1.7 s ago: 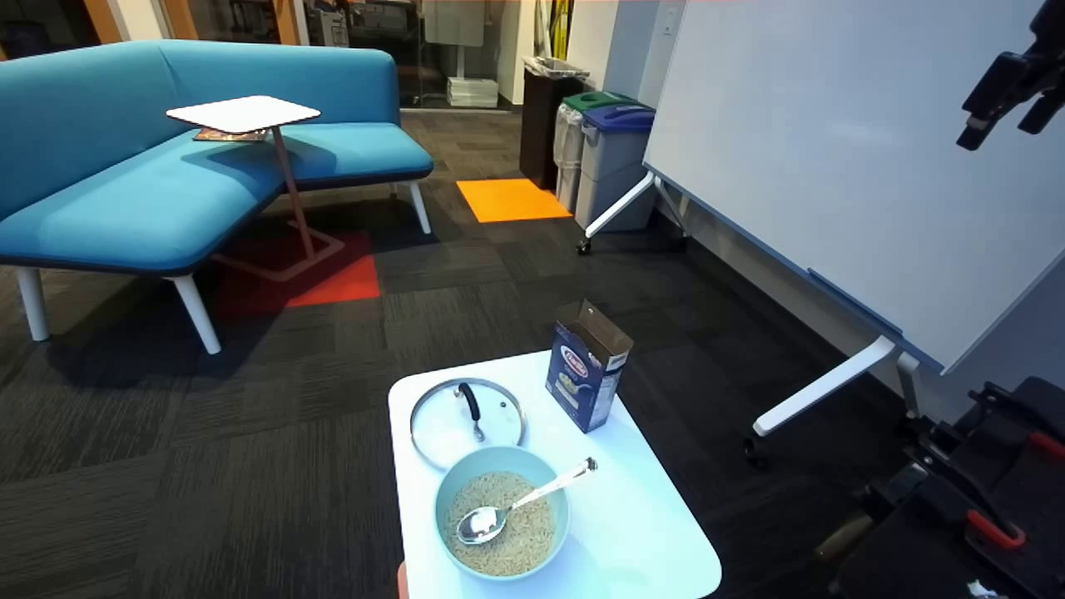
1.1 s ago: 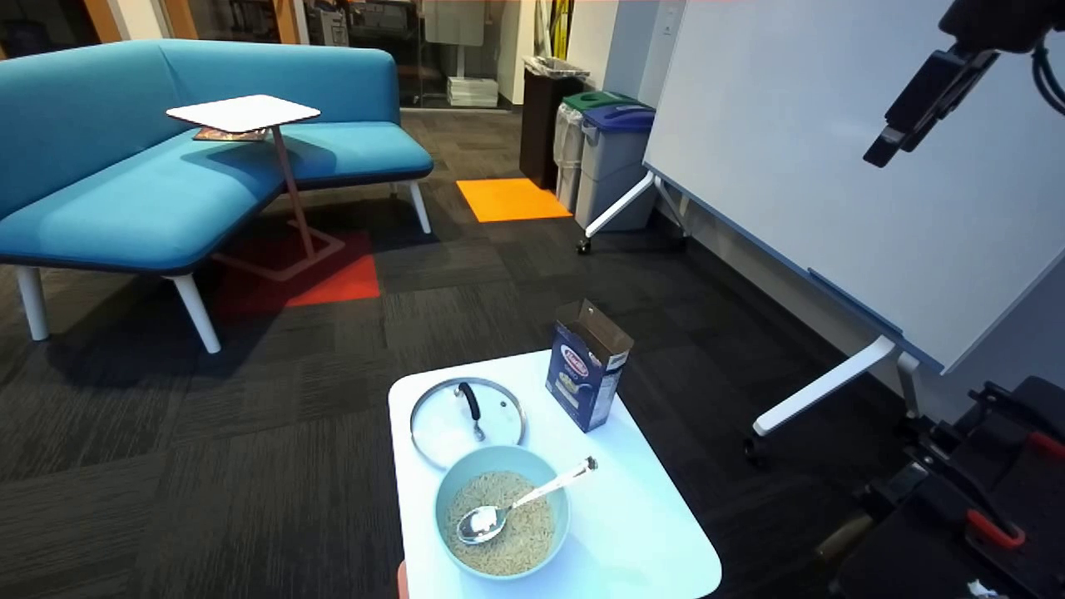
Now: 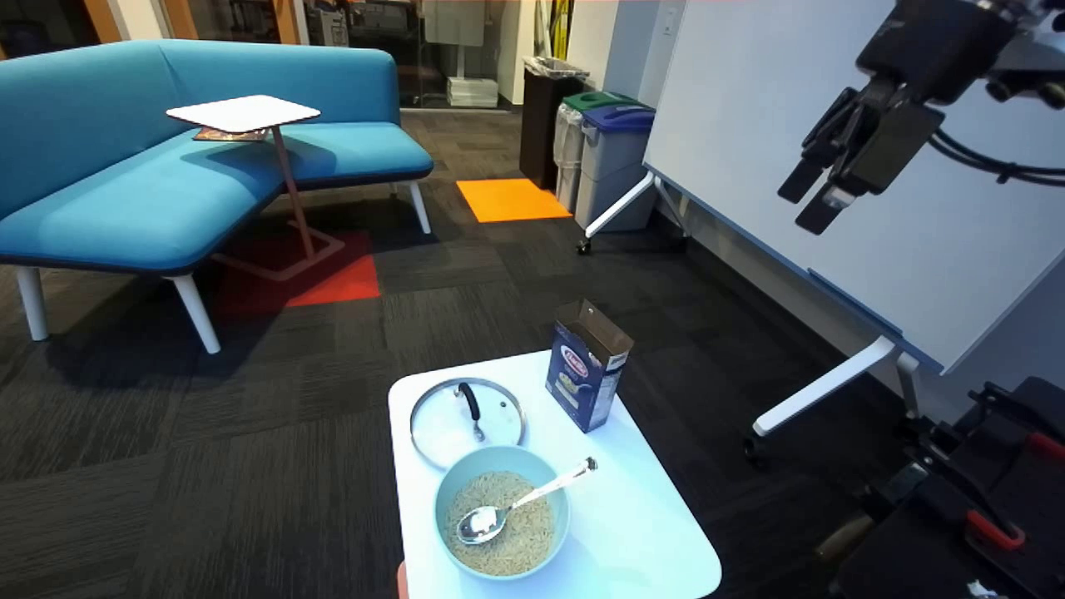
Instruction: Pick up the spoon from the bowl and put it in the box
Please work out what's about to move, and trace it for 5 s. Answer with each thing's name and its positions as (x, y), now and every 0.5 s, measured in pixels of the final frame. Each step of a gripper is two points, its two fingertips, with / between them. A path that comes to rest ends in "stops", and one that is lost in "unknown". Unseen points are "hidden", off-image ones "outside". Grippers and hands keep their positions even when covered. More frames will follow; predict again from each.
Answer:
metal spoon: (526, 501) (526, 501) (526, 501) (526, 501) (526, 501) (526, 501) (526, 501) (525, 501) (525, 502) (523, 504) (529, 476)
gripper: (785, 197)/(804, 225) (633, 322)/(673, 378) (586, 359)/(637, 414) (601, 384)/(644, 456) (610, 426)/(650, 507) (591, 435)/(631, 506) (585, 445)/(625, 511) (569, 446)/(607, 509) (569, 460)/(590, 497) (574, 471)/(581, 483) (574, 448)/(580, 460)

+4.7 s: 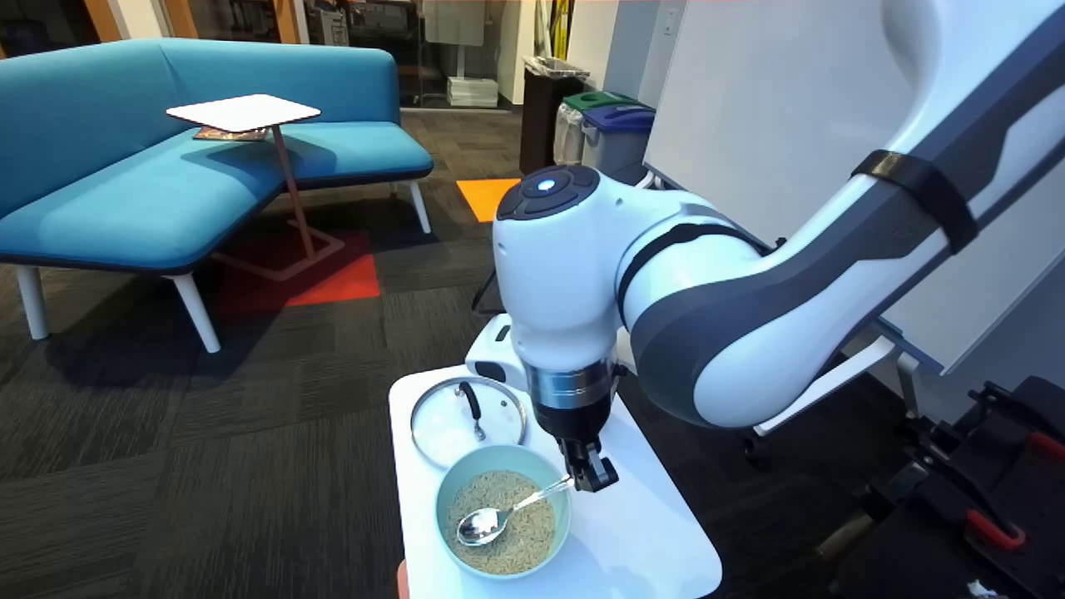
metal spoon: (522, 504) (532, 462) (559, 408) (595, 360) (634, 312) (651, 283) (644, 281) (636, 297) hidden hidden hidden
gripper: (574, 470)/(581, 482) (578, 428)/(586, 440) (609, 369)/(617, 383) (680, 287)/(688, 302) (713, 244)/(720, 258) (711, 252)/(718, 266) (694, 238)/(700, 251) (678, 252)/(686, 263) (662, 268)/(671, 278) (648, 278)/(658, 286) (636, 291)/(649, 302)

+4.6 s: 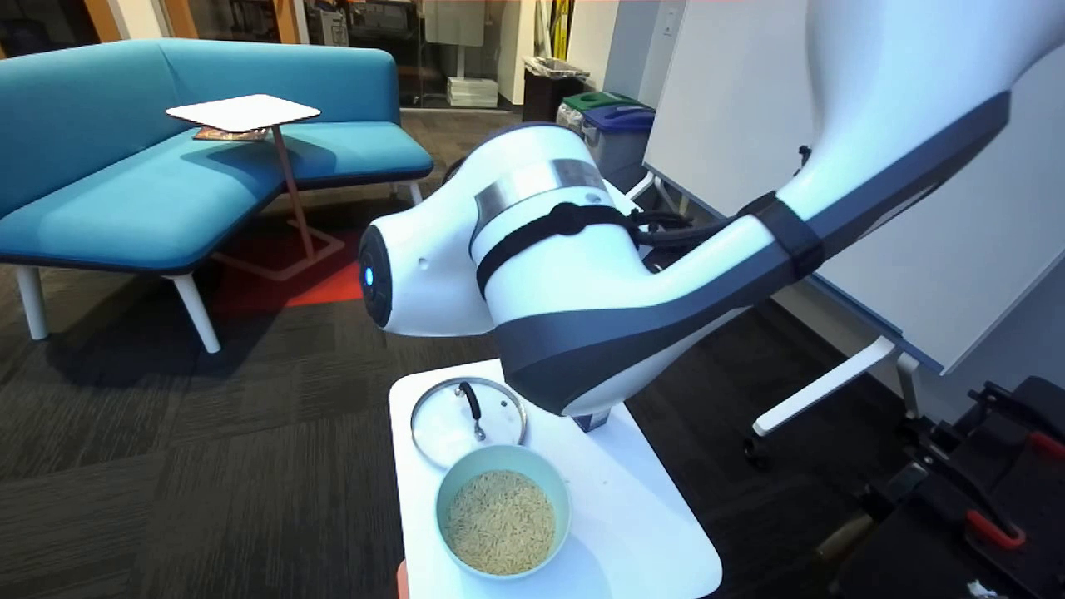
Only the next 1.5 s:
gripper: (646, 281)/(656, 289) (631, 290)/(648, 306) (609, 264)/(649, 304) (623, 213)/(664, 262)

